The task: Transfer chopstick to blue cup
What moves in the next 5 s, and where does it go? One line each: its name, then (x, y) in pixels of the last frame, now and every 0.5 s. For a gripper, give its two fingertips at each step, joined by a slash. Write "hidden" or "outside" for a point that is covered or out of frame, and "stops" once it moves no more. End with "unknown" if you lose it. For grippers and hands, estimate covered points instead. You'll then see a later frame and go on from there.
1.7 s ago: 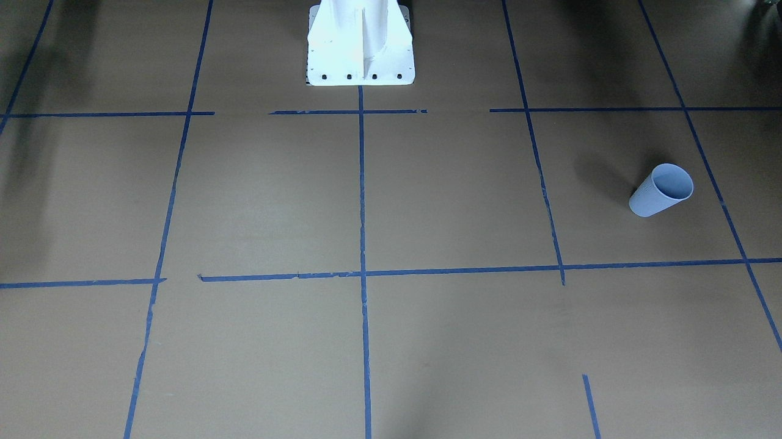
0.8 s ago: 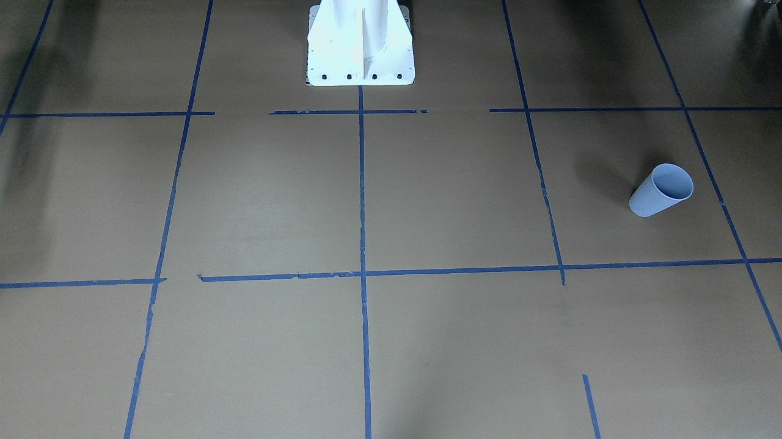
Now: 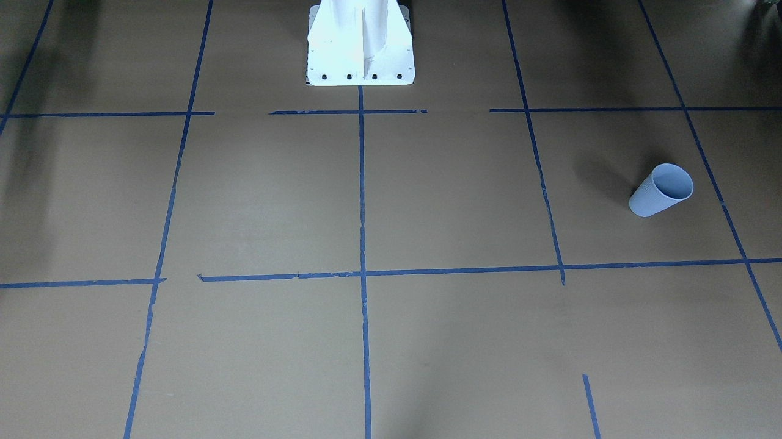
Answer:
blue cup: (660, 191) (660, 191) (660, 191) (651, 193) (613, 202) (518, 200) (393, 194) (357, 216) (358, 219) stops
robot's left gripper: outside outside/(765, 148) (744, 174)/(703, 172) (714, 182)/(677, 180) (670, 192)/(666, 192) (525, 198)/(524, 198) (407, 187)/(405, 187) (377, 206)/(375, 206) (378, 210)/(376, 210) (382, 211)/(378, 212) (402, 196)/(366, 203)

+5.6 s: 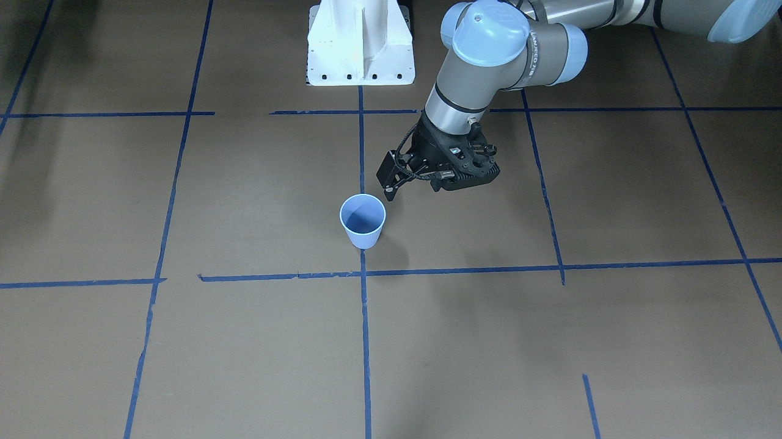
pink chopstick: hidden hidden hidden hidden hidden hidden hidden (29, 194) (200, 175) (316, 164) (339, 170)
robot's left gripper: (432, 189)/(389, 197) (435, 189)/(392, 198) (436, 189)/(394, 198) (436, 189)/(395, 198) (437, 189)/(395, 198) (439, 191)/(397, 200) (446, 181)/(404, 187) (483, 167)/(443, 173) (530, 159)/(491, 165) (539, 158)/(500, 164) (539, 158)/(500, 164)
robot's right gripper: outside outside outside outside outside outside outside outside (200, 131)/(195, 132) (307, 121)/(302, 121) (333, 132)/(328, 133)

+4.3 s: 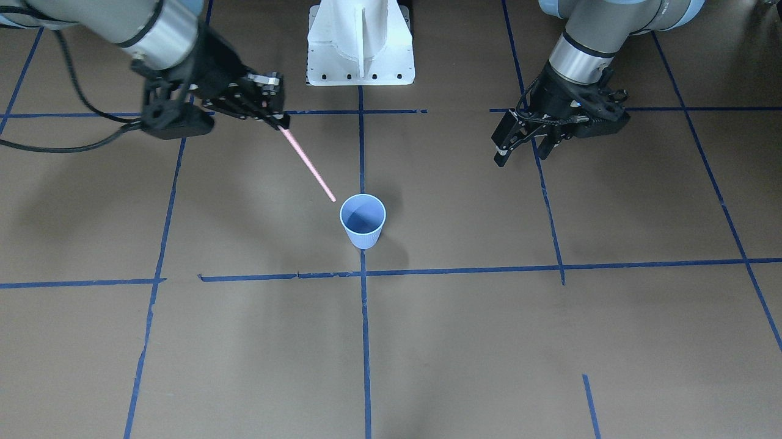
pink chopstick: (307, 162) (331, 168) (353, 174) (351, 186) (353, 190) (357, 190) stops
robot's left gripper: (538, 158)/(499, 164) (539, 158)/(500, 165) (538, 158)/(499, 164) (538, 158)/(499, 165) (538, 158)/(500, 164) (579, 160)/(538, 165) (668, 155)/(622, 157) (771, 134)/(721, 131) outside stops
robot's right gripper: (287, 125)/(282, 126) (324, 126)/(319, 127) (337, 138)/(332, 138) (341, 140)/(333, 141) (347, 142)/(305, 147) (231, 189)/(183, 192) (51, 221)/outside outside outside outside outside

